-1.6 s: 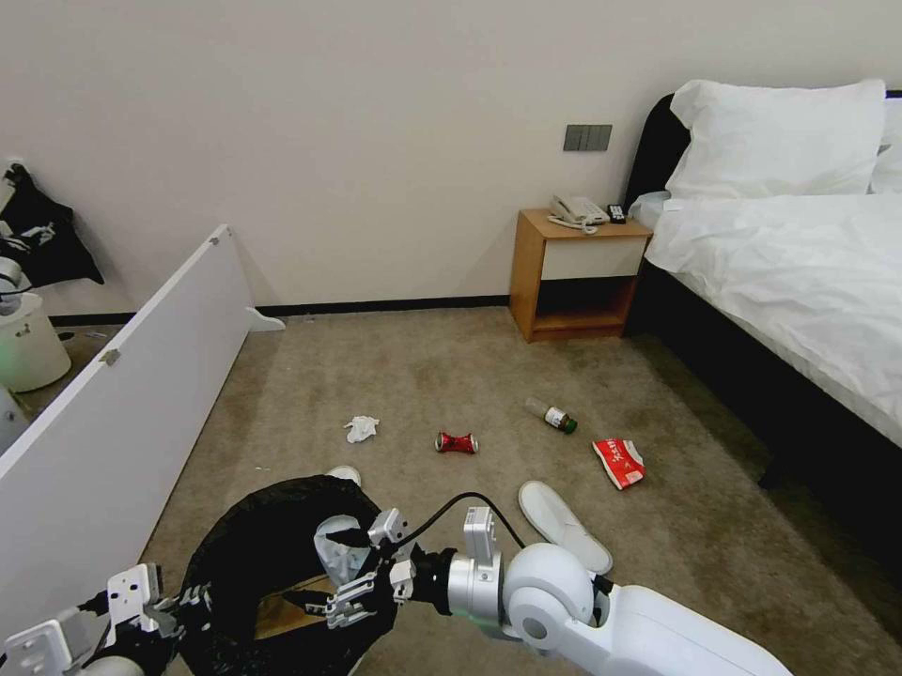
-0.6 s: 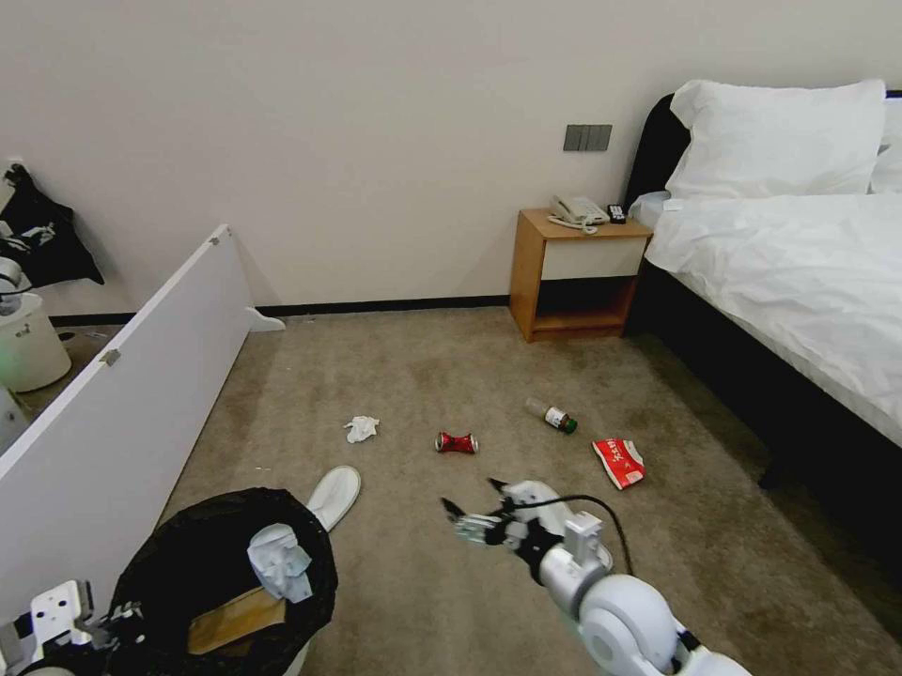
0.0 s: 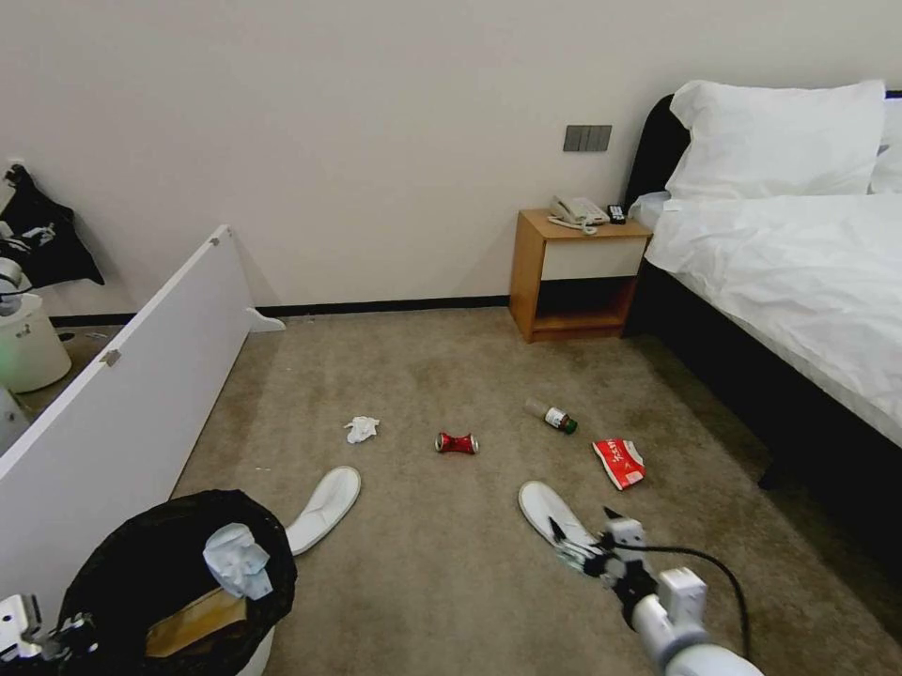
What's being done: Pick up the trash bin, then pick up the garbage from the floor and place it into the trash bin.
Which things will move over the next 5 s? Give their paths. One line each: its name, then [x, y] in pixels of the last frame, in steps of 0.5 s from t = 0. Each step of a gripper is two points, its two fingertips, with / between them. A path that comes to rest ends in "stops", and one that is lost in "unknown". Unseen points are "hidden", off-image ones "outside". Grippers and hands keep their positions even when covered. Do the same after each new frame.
trash bin with black liner: [179, 590] [173, 593] [169, 594] [165, 594] [163, 594] [165, 593] [167, 591] [168, 591] [163, 591] [145, 591] [121, 593]
white slipper: [564, 528] [564, 529] [564, 532] [567, 543] [571, 555] [575, 569] [579, 584] [584, 600] [586, 609] stops
robot's left gripper: [83, 617]/[86, 615] [78, 630]/[81, 628] [78, 632]/[81, 630] [70, 631]/[73, 629] [71, 632]/[74, 630] [74, 625]/[77, 623] [74, 625]/[78, 624] [75, 626]/[78, 624] [74, 626]/[77, 624] [53, 629]/[55, 627] [16, 640]/[19, 638]
robot's right gripper: [615, 517]/[558, 526] [649, 566]/[588, 578] [641, 568]/[581, 582] [638, 565]/[579, 579] [637, 564]/[578, 578] [637, 565]/[579, 579] [636, 564]/[578, 579] [633, 564]/[576, 579] [630, 563]/[573, 578] [642, 563]/[584, 571] [664, 569]/[606, 570]

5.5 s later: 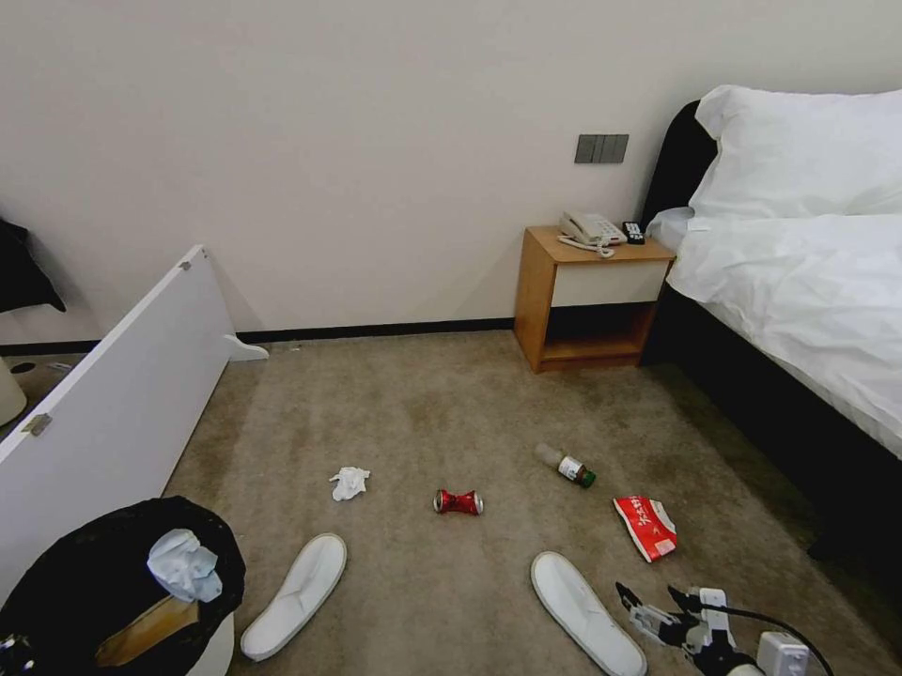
white slipper: [586, 614] [586, 614] [586, 614] [586, 614] [587, 614] [593, 615] [599, 615] [460, 545] [285, 457] [110, 369] [81, 442]
robot's left gripper: [19, 639]/[22, 636] [21, 642]/[25, 639] [12, 654]/[16, 651] [9, 658]/[12, 655] [10, 656]/[14, 653] [9, 653]/[12, 651] [13, 651]/[17, 648] [18, 646]/[21, 644] [36, 632]/[39, 630] [29, 627]/[32, 625] [49, 616]/[52, 614]
robot's right gripper: [672, 588]/[619, 583] [668, 609]/[617, 615] [635, 611]/[587, 621] [606, 588]/[562, 601] [591, 591]/[560, 599] [576, 597]/[570, 599] [585, 599]/[585, 599] [558, 486]/[558, 486] [357, 350]/[357, 351] [132, 368]/[132, 369] [90, 453]/[89, 453]

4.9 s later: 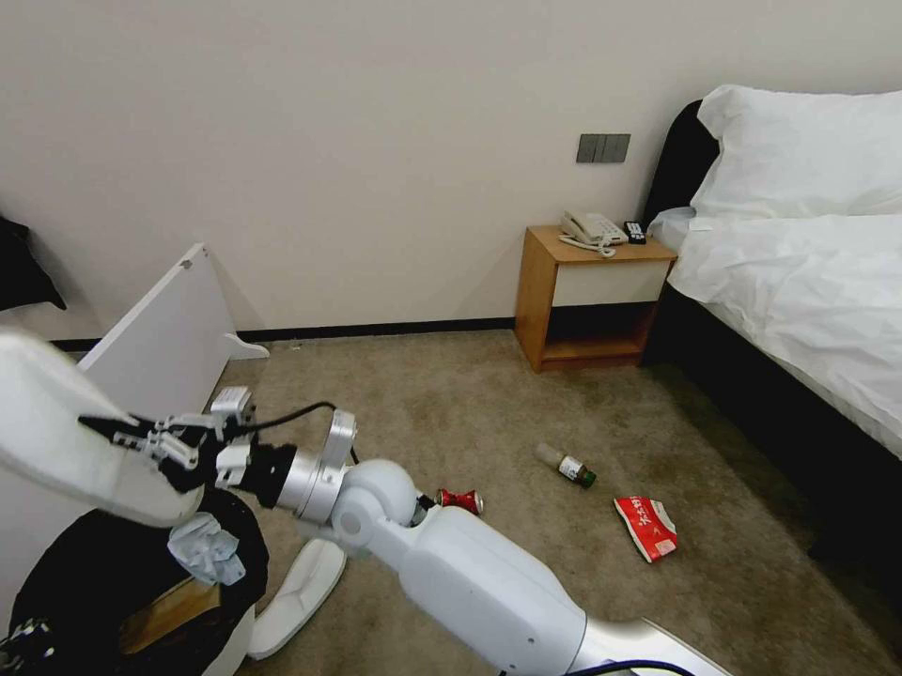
trash bin with black liner: [140, 586] [145, 583] [148, 582] [148, 580] [137, 582] [125, 582] [117, 580] [119, 579] [121, 577] stops
white slipper: [77, 430] [96, 492] [118, 515] [140, 580] [125, 583] [103, 593] [87, 594] [91, 590] [94, 587] [100, 589] [103, 591]
robot's left gripper: [44, 618]/[47, 616] [51, 613]/[54, 612] [55, 613]/[58, 611] [55, 611]/[58, 609] [41, 615]/[44, 613] [10, 630]/[13, 628] outside outside outside [0, 627]/[3, 625] [4, 631]/[7, 629]
robot's right gripper: [89, 431]/[89, 431] [105, 489]/[105, 489] [126, 507]/[124, 509] [131, 499]/[98, 534] [133, 447]/[71, 510] [249, 320]/[192, 341] [321, 381]/[270, 391] [356, 472]/[308, 486] [367, 521]/[319, 531] [372, 545]/[325, 557] [383, 541]/[339, 556]

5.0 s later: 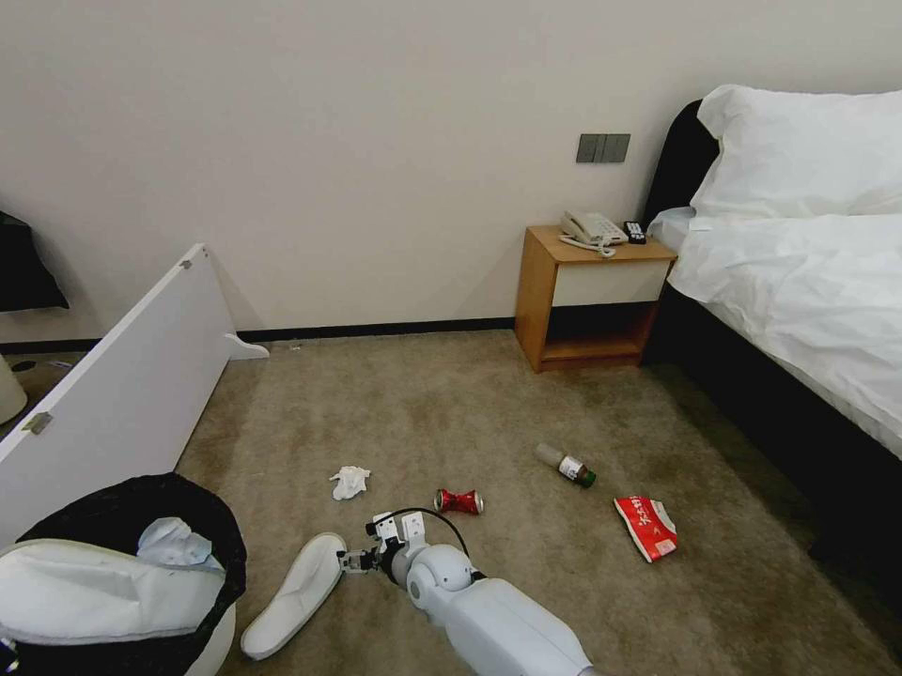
trash bin with black liner: [127, 580] [127, 580] [127, 580] [128, 580] [141, 572] [162, 567] [183, 568] stops
white slipper: [103, 591] [103, 591] [103, 593] [106, 594] [126, 573] [152, 559] [177, 557] [175, 558] stops
robot's left gripper: [4, 631]/[7, 629] [2, 631]/[5, 629] [2, 634]/[5, 631] [5, 635]/[8, 633] [19, 610]/[22, 609] [76, 570]/[79, 569] [103, 563]/[106, 562] [93, 571]/[96, 570] stops
robot's right gripper: [383, 541]/[339, 556] [356, 566]/[313, 591] [359, 577]/[323, 620] [350, 583]/[315, 629] [363, 424]/[314, 448] [585, 414]/[531, 416] [772, 467]/[687, 468] [792, 486]/[701, 487] [748, 505]/[666, 511] [741, 506]/[661, 513] [739, 507]/[659, 515]

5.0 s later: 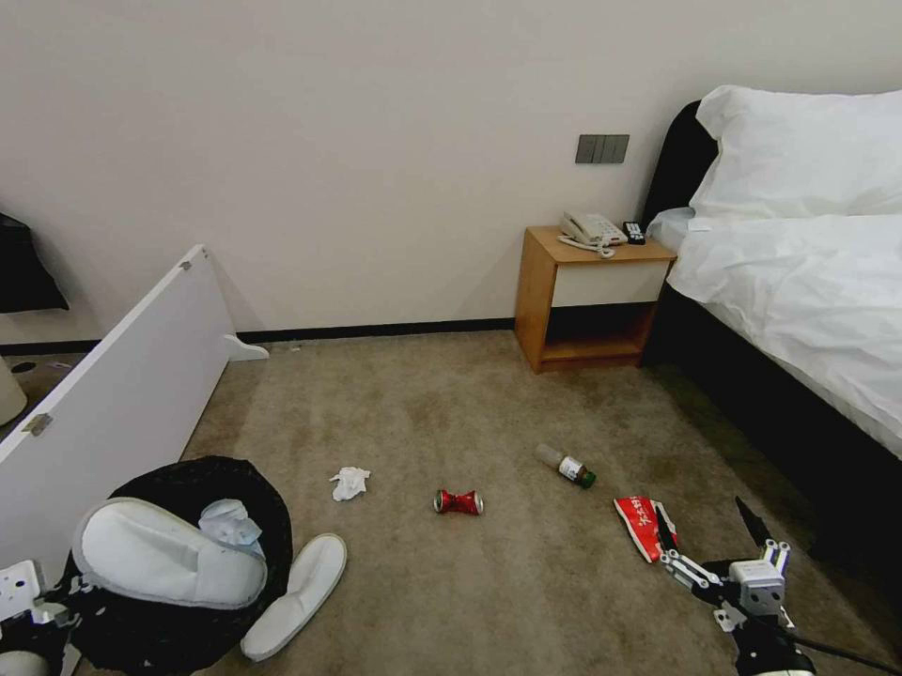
trash bin with black liner: [179, 566] [180, 566] [180, 566] [182, 565] [185, 565] [186, 565] [187, 565] [187, 565] [191, 562] [195, 560] [207, 566]
white slipper: [169, 555] [171, 554] [172, 553] [174, 552] [177, 552] [178, 552] [180, 552] [180, 551] [184, 547] [190, 545] [202, 553]
robot's left gripper: [88, 566]/[91, 564] [89, 565]/[92, 564] [90, 566]/[93, 565] [93, 564]/[95, 563] [97, 563]/[99, 562] [98, 563]/[100, 562] [100, 563]/[103, 562] [102, 562]/[104, 561] [104, 562]/[107, 561] stops

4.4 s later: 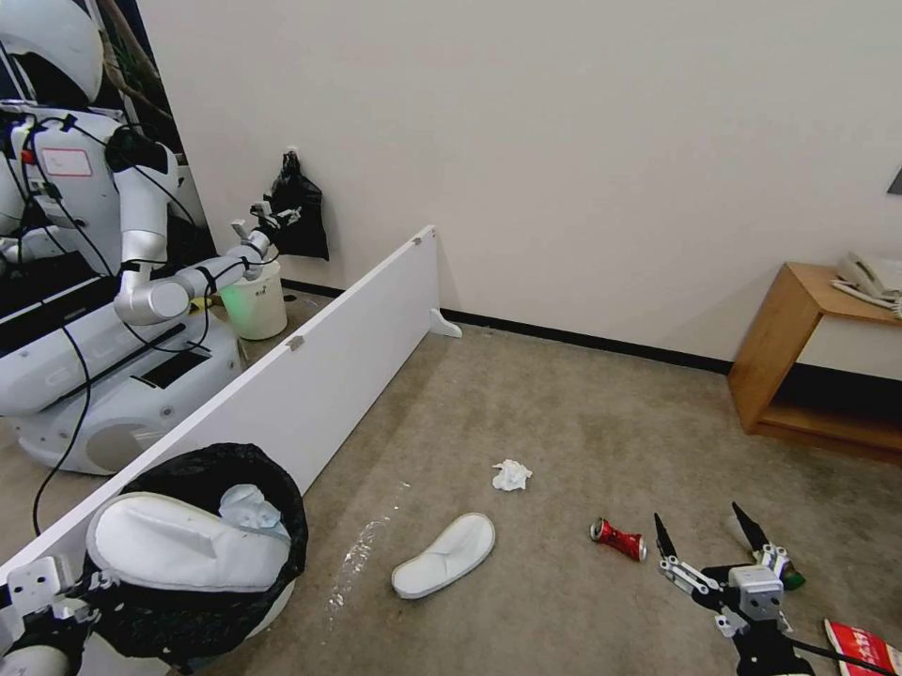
trash bin with black liner: [193, 559] [205, 565] [216, 570] [232, 574] [254, 577] [264, 577] [269, 578] stops
white slipper: [187, 544] [199, 552] [211, 560] [228, 567] [251, 572] [261, 574] [267, 575] stops
robot's left gripper: [107, 560]/[109, 559] [111, 560]/[113, 559] [132, 565]/[134, 564] [155, 568]/[157, 568] [181, 573]/[183, 573] [193, 577]/[194, 576] stops
robot's right gripper: [736, 513]/[658, 522] [735, 517]/[658, 526] [736, 516]/[659, 525] [737, 515]/[660, 524] [737, 513]/[660, 522] [736, 513]/[660, 522] [735, 513]/[659, 521] [735, 512]/[658, 520] [735, 512]/[658, 520] [728, 512]/[654, 521] [673, 497]/[615, 515]

